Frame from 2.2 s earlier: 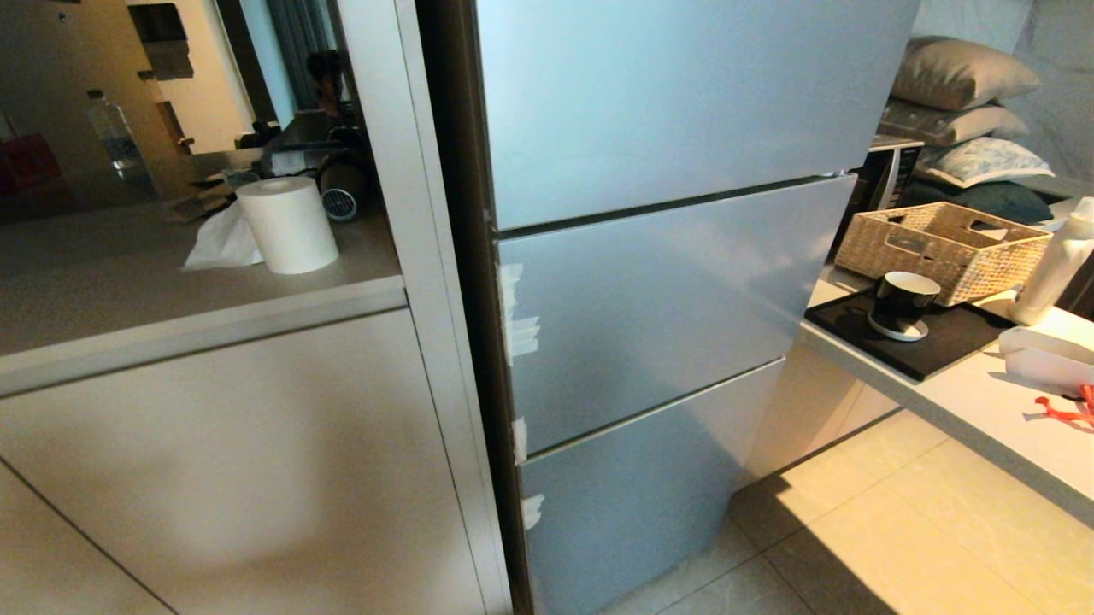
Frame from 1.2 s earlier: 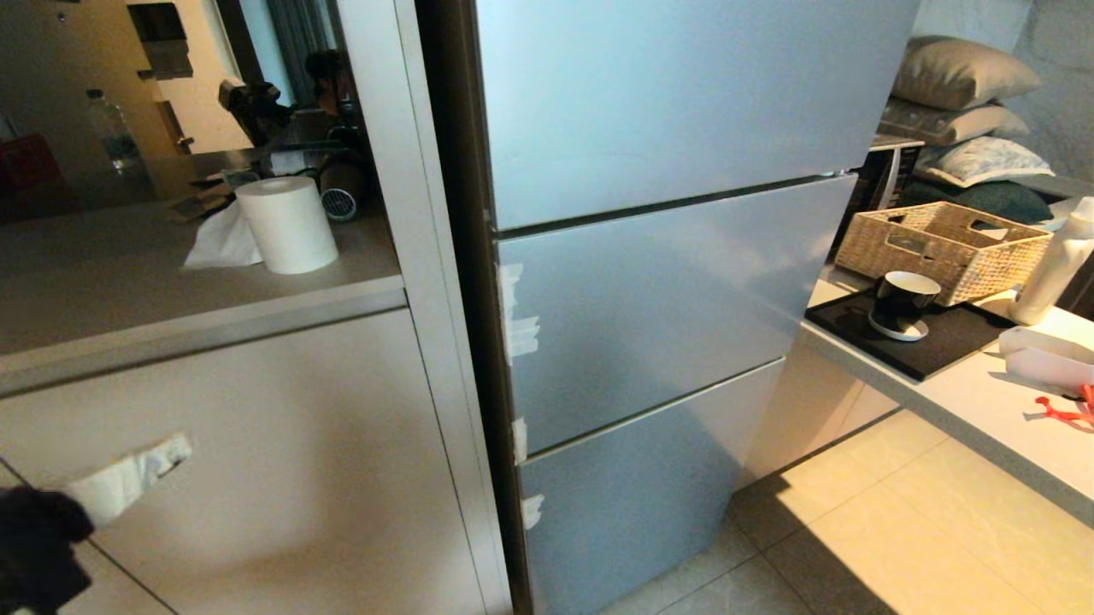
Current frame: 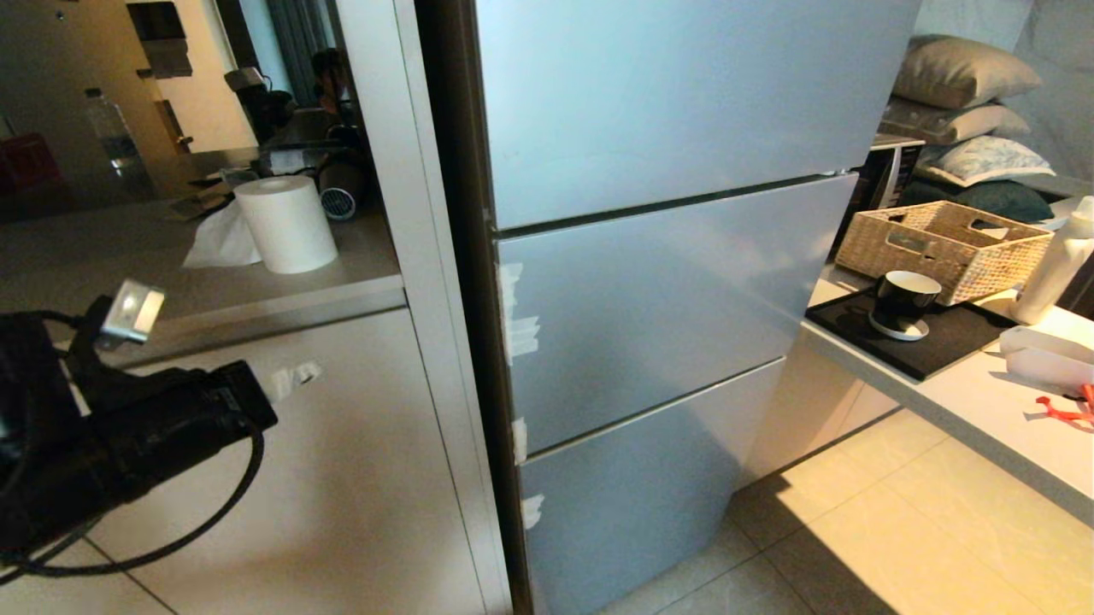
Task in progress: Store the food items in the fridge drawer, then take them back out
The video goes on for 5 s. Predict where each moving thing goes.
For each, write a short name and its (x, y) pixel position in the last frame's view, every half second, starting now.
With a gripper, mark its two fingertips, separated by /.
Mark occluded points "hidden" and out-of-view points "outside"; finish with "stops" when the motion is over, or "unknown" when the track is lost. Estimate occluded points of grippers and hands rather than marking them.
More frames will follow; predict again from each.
silver fridge middle door: (667, 307) (667, 307) (667, 307) (667, 307) (667, 307) (667, 307) (667, 308) (669, 310) (674, 321) (681, 330) (742, 361)
robot's left gripper: (291, 358)/(294, 358) (364, 329)/(366, 328) (435, 301)/(437, 300) (455, 283)/(457, 282) (464, 280)/(466, 279) (483, 277)/(486, 276) (494, 285)/(496, 284) (503, 289)/(505, 288) (508, 303)/(510, 303) (512, 313)/(514, 312) (555, 357)/(558, 356)

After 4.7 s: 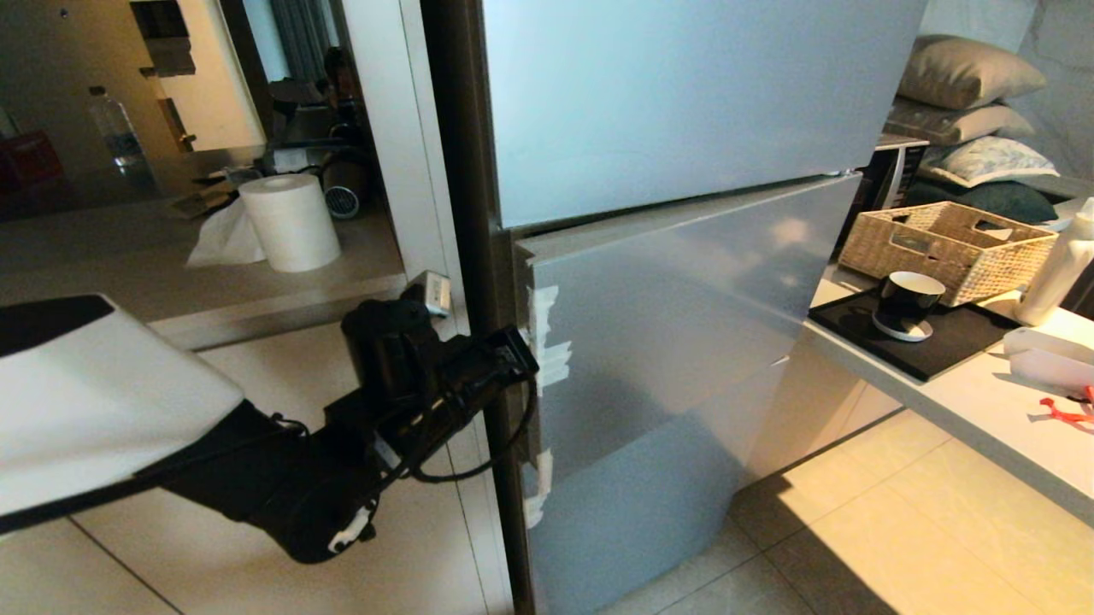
silver fridge middle door: (686, 335) (791, 384) (900, 402) (968, 370) (978, 350) (978, 363) stops
robot's left gripper: (533, 325)/(535, 324) (553, 372)/(555, 371) (492, 315)/(495, 315) (343, 258)/(347, 258) (53, 404)/(58, 403) outside outside outside outside stops

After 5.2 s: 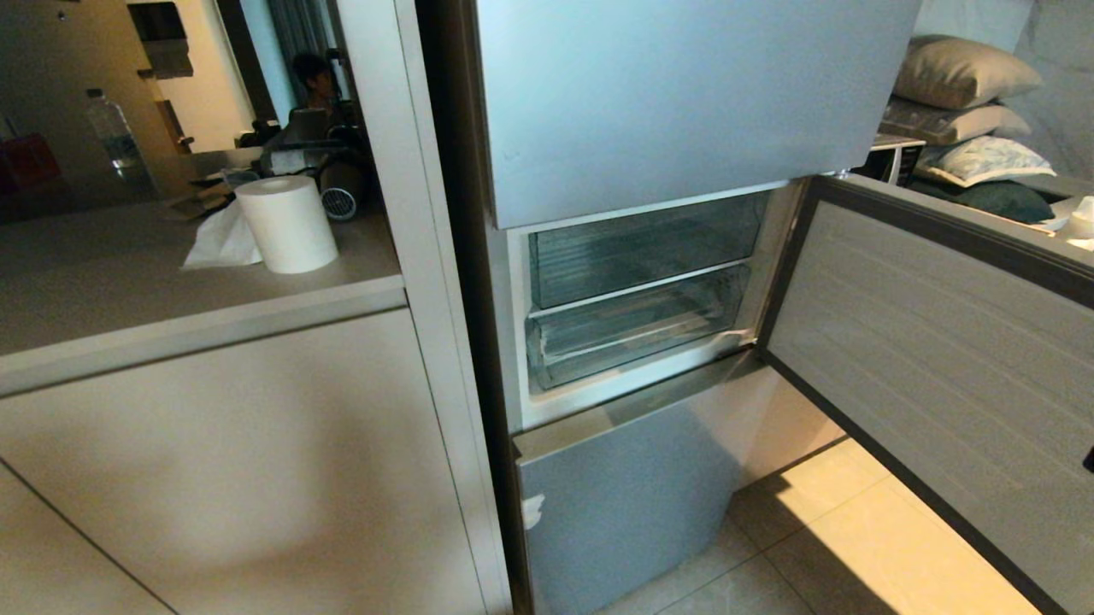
silver fridge middle door: (978, 371) (978, 371) (978, 365) (978, 357) (978, 350) (978, 349) (978, 349) (1000, 366) (1048, 404) (1075, 420) (1079, 413)
clear plastic fridge drawer: (638, 326) (638, 326) (638, 326) (638, 326) (638, 326) (638, 326) (638, 326) (691, 336) (804, 356) (873, 360) (890, 346)
robot's right gripper: outside (1082, 387)/(1085, 388) (1080, 365)/(1082, 366) outside outside (1092, 578)/outside outside outside stops

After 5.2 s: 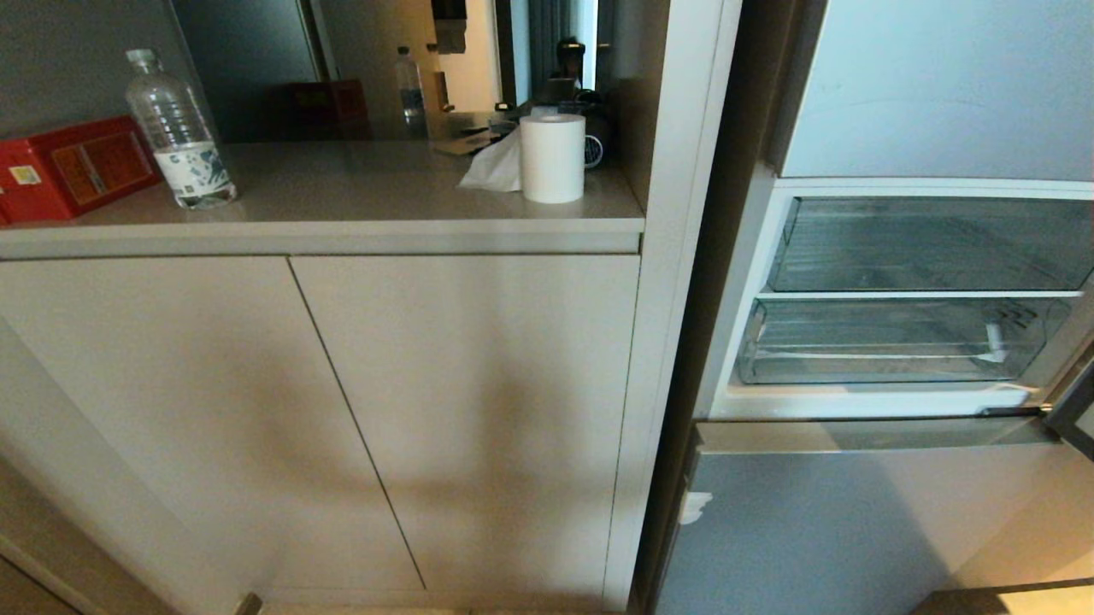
clear plastic fridge drawer: (897, 340) (904, 329) (909, 321) stops
robot's right gripper: outside outside (1025, 527)/(1070, 519) (854, 396)/(917, 392) (784, 354)/(850, 354) (766, 335)/(833, 336) (763, 317)/(830, 319) (749, 307)/(817, 311) (743, 303)/(802, 305) (745, 303)/(765, 304) (758, 308)/(760, 308)

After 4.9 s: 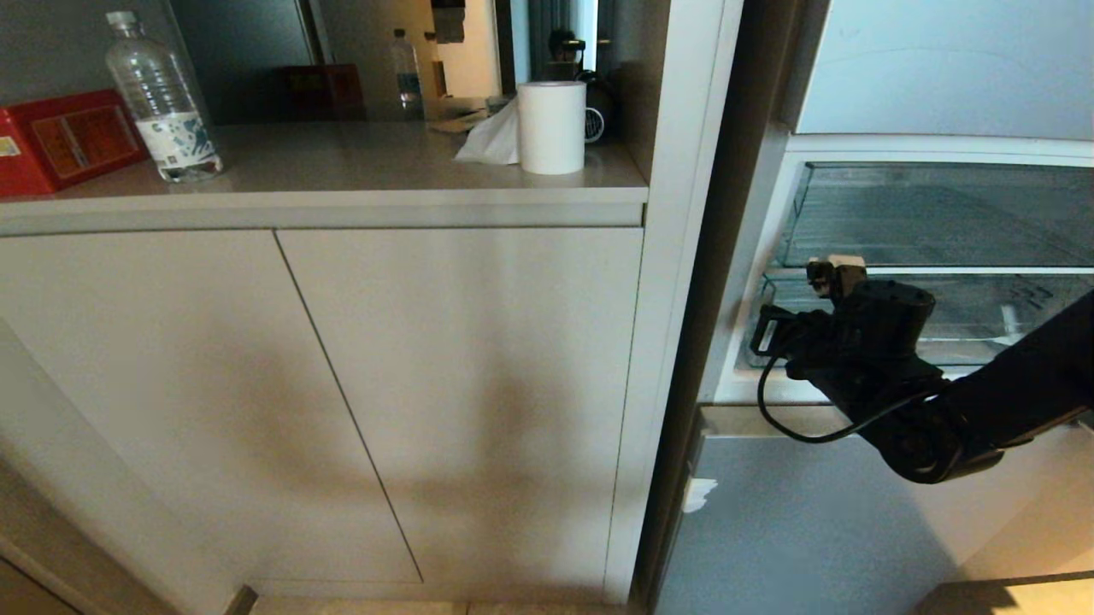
clear plastic fridge drawer: (909, 321) (928, 339) (942, 355) (949, 362) (949, 362) (951, 365) (961, 378) (973, 395) (978, 402) stops
robot's right gripper: (755, 305)/(757, 305) (778, 334)/(780, 334) (817, 375)/(859, 375) (917, 367)/(996, 372) (953, 323)/(955, 323) (902, 333)/(904, 333) (903, 358)/(906, 358) (949, 369)/(951, 369) (968, 402)/(970, 402) (993, 364)/(995, 364) outside

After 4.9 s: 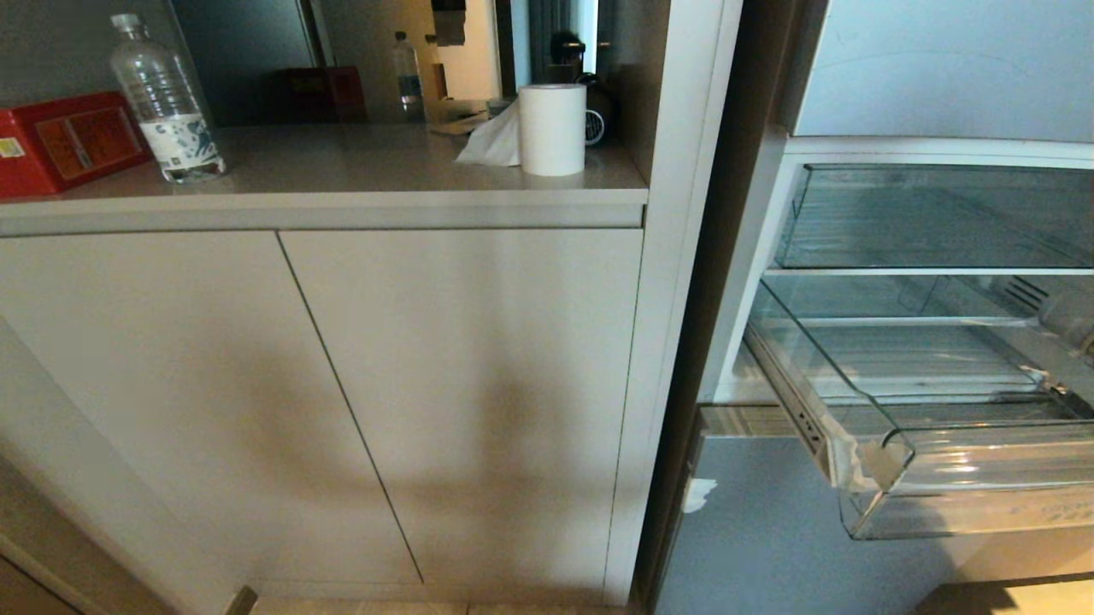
silver fridge middle door: hidden hidden hidden hidden hidden (1008, 287) (906, 271) (870, 275) (881, 292) (892, 310) (892, 311)
clear plastic fridge drawer: (979, 403) (979, 403) (979, 403) (979, 403) (900, 382) (741, 349) (594, 341) (539, 357) (536, 383) (534, 408) (533, 410)

